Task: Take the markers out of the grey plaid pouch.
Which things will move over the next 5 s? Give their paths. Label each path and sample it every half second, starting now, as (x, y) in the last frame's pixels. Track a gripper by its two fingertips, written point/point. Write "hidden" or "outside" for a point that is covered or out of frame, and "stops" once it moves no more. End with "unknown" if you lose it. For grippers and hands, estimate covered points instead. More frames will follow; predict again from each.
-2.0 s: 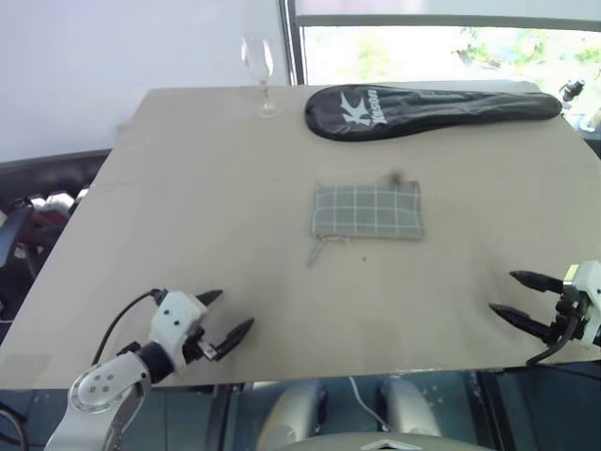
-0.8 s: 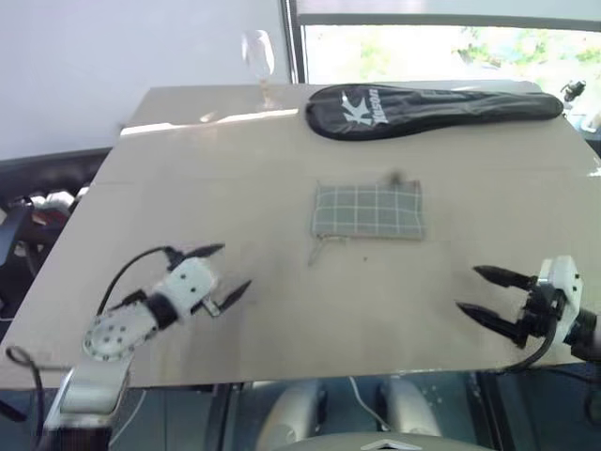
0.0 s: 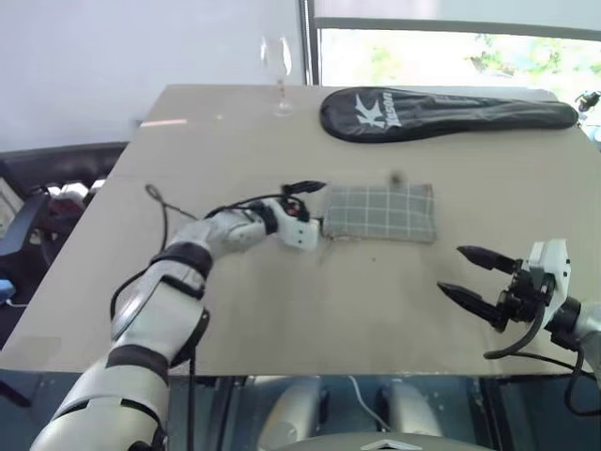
grey plaid pouch: (379, 212) (393, 208) (413, 218) (433, 228) (436, 230) (436, 232) (435, 234) (430, 231) (428, 228) stops
left gripper: (327, 184)/(331, 221) (361, 210)/(358, 214) (377, 218)/(374, 223) (393, 227)/(389, 232) (396, 229)/(393, 234) (396, 229)/(393, 233) (396, 228)/(393, 233) (392, 227)/(388, 232) stops
right gripper: (456, 248)/(437, 283) (461, 249)/(439, 284) (436, 249)/(413, 280) (411, 248)/(387, 276) (409, 250)/(389, 275) (407, 254)/(395, 270) (406, 258)/(402, 264) (423, 258)/(420, 262) (408, 258)/(406, 263) (394, 258)/(391, 263) (413, 261)/(410, 265)

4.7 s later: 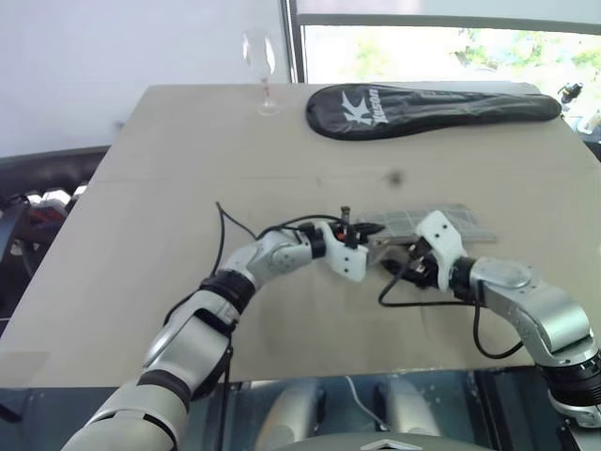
grey plaid pouch: (425, 225) (428, 230) (431, 235) (433, 239) (432, 237) (436, 237) (441, 237) (444, 238) (445, 237) (448, 229) (454, 220)
left gripper: (386, 226)/(383, 231) (388, 228)/(385, 233) (391, 230)/(387, 235) (394, 232)/(390, 237) (395, 231)/(392, 236) (398, 232)/(395, 237) (407, 228)/(405, 233) (409, 227)/(407, 232) (411, 225)/(408, 229) stops
right gripper: (383, 259)/(380, 263) (433, 263)/(430, 267) (483, 266)/(480, 270) (492, 270)/(489, 274) (432, 256)/(428, 259) (421, 247)/(418, 252) (423, 235)/(414, 250) (424, 230)/(414, 247) (425, 229)/(416, 242) (431, 234)/(423, 247) (442, 244)/(435, 260)

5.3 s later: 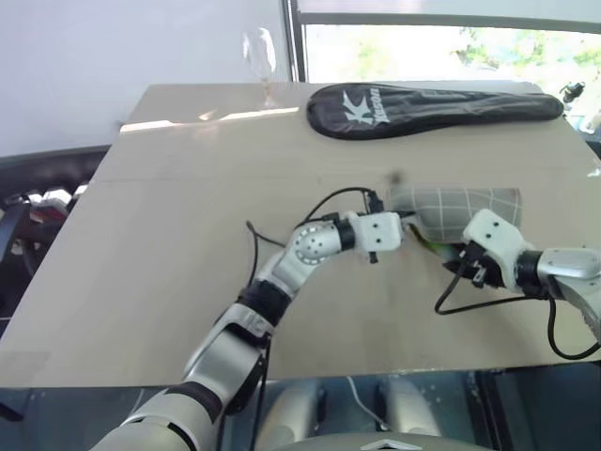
grey plaid pouch: (455, 218) (436, 215) (413, 210) (415, 211) (425, 213) (423, 237) (431, 251) (432, 259) (431, 263) stops
green highlighter marker: (453, 257) (474, 245) (501, 228) (501, 254) hidden hidden hidden hidden (501, 254) hidden hidden
left gripper: (416, 212)/(414, 217) (398, 206)/(396, 211) (377, 199)/(377, 204) (380, 195)/(379, 200) (389, 196)/(388, 201) (385, 233)/(384, 240) (389, 250)/(390, 261) (395, 265)/(396, 273) (399, 273)/(400, 280) (396, 273)/(396, 279) (393, 272)/(392, 278)
right gripper: (446, 248)/(441, 264) (469, 240)/(462, 253) (499, 228)/(489, 237) (488, 214)/(465, 233) (417, 208)/(411, 212) (413, 232)/(406, 242) (425, 239)/(413, 256) (425, 247)/(413, 265) (420, 253)/(410, 270) (419, 260)/(410, 274) (418, 268)/(411, 278)

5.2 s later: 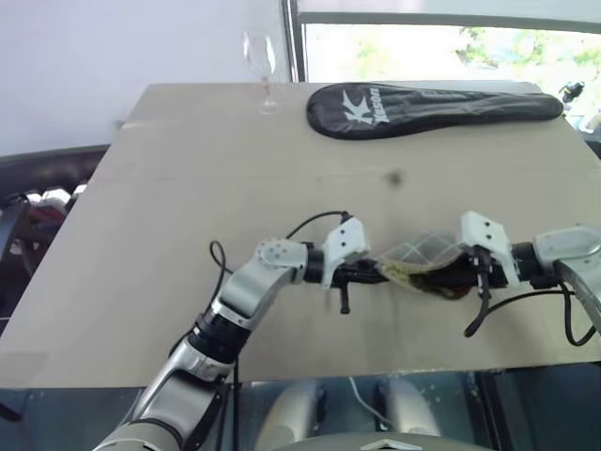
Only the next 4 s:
grey plaid pouch: (426, 264) (426, 261) (423, 258) (420, 257) (408, 248) (377, 230) (347, 211) (323, 208) (321, 210)
red and black marker: hidden hidden hidden hidden (432, 263) (445, 263) (457, 263) stops
left gripper: (392, 272)/(391, 278) (392, 262)/(390, 268) (387, 255)/(386, 260) (385, 258)/(384, 264) (376, 252)/(374, 258) (342, 242)/(342, 249) (309, 232)/(310, 239) (271, 234)/(280, 249) (234, 238)/(259, 267)
right gripper: (418, 271)/(411, 279) (422, 258)/(416, 269) (417, 250)/(412, 261) (414, 255)/(410, 266) (432, 250)/(427, 269) (452, 241)/(439, 261) (473, 232)/(452, 254) (477, 236)/(456, 257) (470, 277)/(455, 300)

